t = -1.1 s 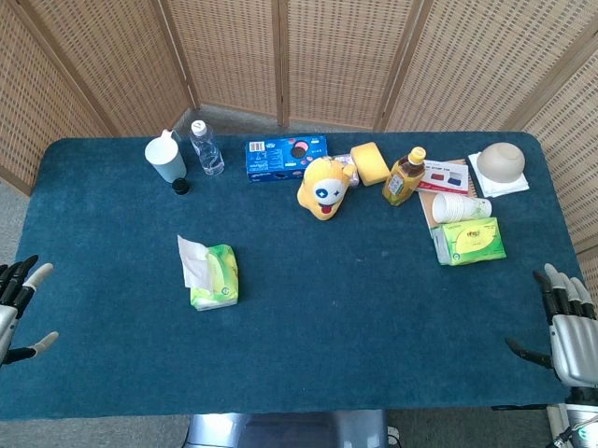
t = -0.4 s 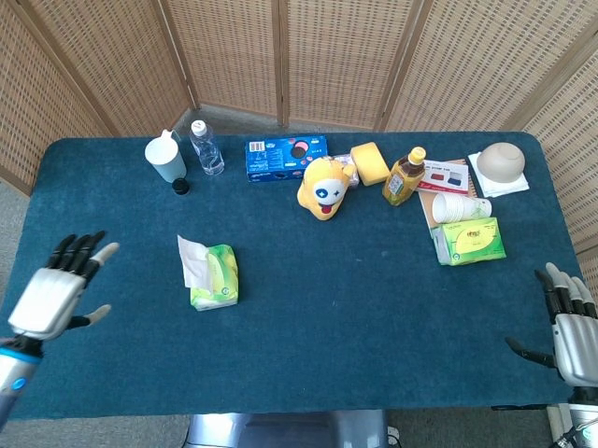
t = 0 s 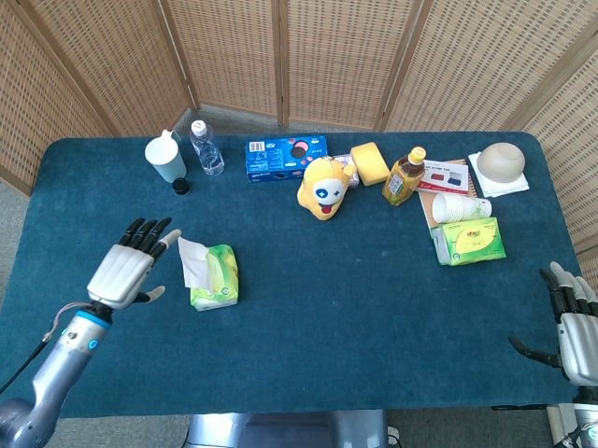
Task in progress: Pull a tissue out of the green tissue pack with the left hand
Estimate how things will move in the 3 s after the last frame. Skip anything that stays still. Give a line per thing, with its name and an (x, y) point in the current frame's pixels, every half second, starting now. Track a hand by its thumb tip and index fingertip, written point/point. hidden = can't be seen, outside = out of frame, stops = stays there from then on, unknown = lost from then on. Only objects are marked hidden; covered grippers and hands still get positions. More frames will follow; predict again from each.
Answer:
white tissue: (196, 264) (196, 264) (198, 265) (187, 260) (187, 285) (188, 336) (159, 343)
left hand: (163, 288)/(178, 231) (188, 285)/(207, 240) (195, 266)/(205, 253) (183, 258)/(190, 249) (177, 283)/(185, 275) (174, 330)/(182, 318) (145, 336)/(153, 315)

